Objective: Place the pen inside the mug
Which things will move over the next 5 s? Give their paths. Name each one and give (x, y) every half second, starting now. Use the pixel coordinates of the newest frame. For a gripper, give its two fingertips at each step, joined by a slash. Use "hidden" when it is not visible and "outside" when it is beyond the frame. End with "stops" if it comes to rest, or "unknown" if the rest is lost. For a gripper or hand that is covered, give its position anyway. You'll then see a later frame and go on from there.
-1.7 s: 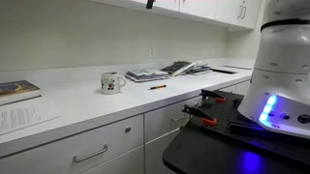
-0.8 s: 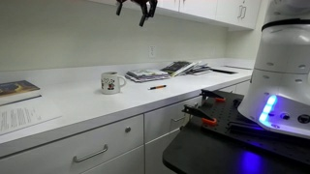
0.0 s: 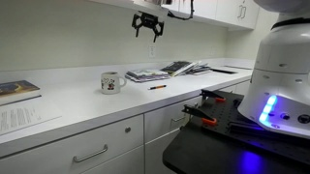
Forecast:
orange and black pen: (157, 87) (157, 87) (157, 87) (157, 87) (157, 87) (157, 87) (157, 87) (157, 87) (157, 87) (155, 86) (151, 84)
gripper: (153, 41)/(137, 36) (162, 45)/(147, 43) (172, 54)/(158, 55) (162, 59)/(150, 60) (161, 59)/(149, 59) (157, 64)/(148, 62) (161, 72)/(153, 70) (166, 82)/(158, 79) (162, 87)/(158, 85) (160, 86)/(158, 86) (155, 78)/(153, 78)

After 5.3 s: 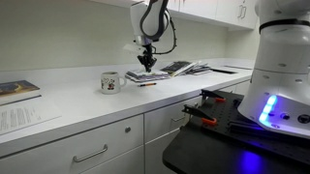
gripper: (149, 72)/(147, 71) (152, 70)/(145, 68) (155, 73)/(148, 70) (151, 76)/(147, 74) (152, 79)/(150, 77) (155, 82)/(152, 81) (155, 84)/(153, 83) stops

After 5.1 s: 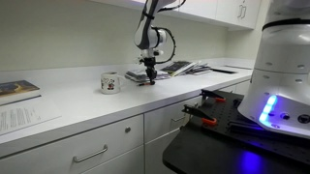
orange and black pen: (146, 84) (143, 76) (140, 67) (133, 58) (123, 51) (121, 55) (120, 59) (119, 61) (118, 63) (115, 69) (113, 77)
gripper: (153, 84)/(152, 84) (149, 76)/(148, 75) (146, 65)/(144, 64) (138, 52)/(136, 51) (127, 41)/(125, 41) (125, 47)/(122, 46) (124, 51)/(122, 50) (122, 54)/(120, 53) (123, 54)/(121, 53) (121, 60)/(119, 59) (127, 63)/(117, 58)

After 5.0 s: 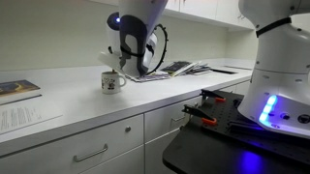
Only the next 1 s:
gripper: (127, 63)/(117, 58) (134, 59)/(122, 52) (142, 57)/(130, 52)

